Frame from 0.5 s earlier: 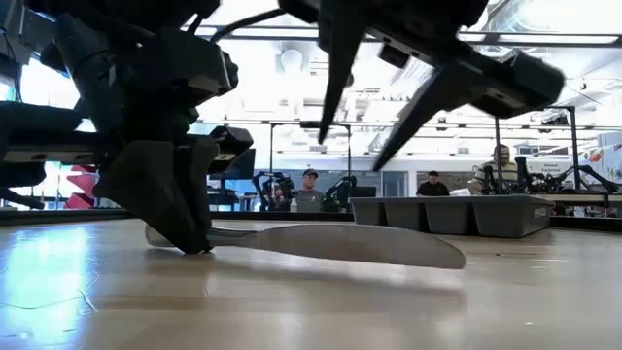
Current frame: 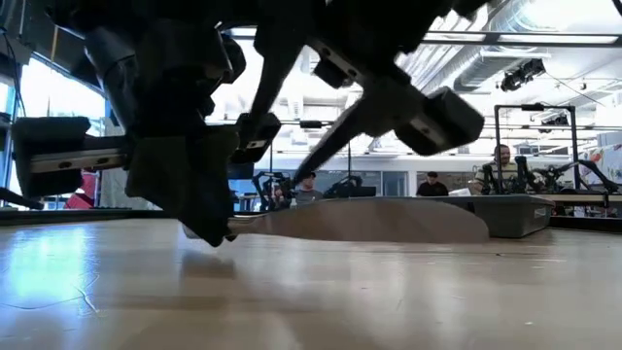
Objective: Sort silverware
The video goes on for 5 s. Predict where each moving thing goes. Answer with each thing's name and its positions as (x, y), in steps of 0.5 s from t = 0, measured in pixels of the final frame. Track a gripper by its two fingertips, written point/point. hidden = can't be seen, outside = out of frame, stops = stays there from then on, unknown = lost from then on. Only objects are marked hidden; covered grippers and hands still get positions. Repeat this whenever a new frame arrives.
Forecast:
silver butter knife: (335, 222) (308, 227) (281, 233) (299, 93) (402, 71) (466, 163) hidden hidden hidden hidden hidden
robot's left gripper: (227, 243)/(226, 244) (230, 250)/(230, 250) (257, 232)/(247, 237) (225, 131)/(219, 136) (220, 124)/(217, 126) (220, 124)/(217, 126) (220, 124)/(216, 126) (220, 124)/(217, 126) (219, 125)/(215, 127) (218, 65)/(216, 60) outside
robot's right gripper: (291, 176)/(247, 145) (291, 253)/(250, 232) (276, 246)/(272, 244) (278, 84)/(278, 84) (405, 65)/(405, 65) (464, 171)/(463, 171) (481, 209)/(481, 209) (482, 211)/(481, 210) (479, 200)/(470, 198) (461, 123)/(456, 124) (482, 32)/(479, 37)

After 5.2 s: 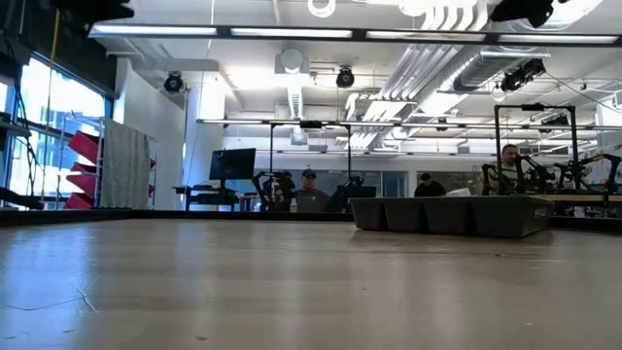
robot's left gripper: (136, 11)/(133, 1) (144, 47)/(141, 37) (153, 69)/(149, 59) (154, 89)/(149, 80) (154, 85)/(150, 76) (165, 96)/(166, 89) (165, 100)/(167, 93) (165, 100)/(167, 93) (162, 89)/(157, 82) stops
robot's right gripper: (492, 14)/(490, 20) (473, 28)/(468, 35) (481, 45)/(474, 52) (477, 84)/(472, 89) (500, 90)/(491, 97) (530, 37)/(518, 46) (527, 47)/(515, 55) (526, 52)/(514, 58) (545, 41)/(530, 49) stops

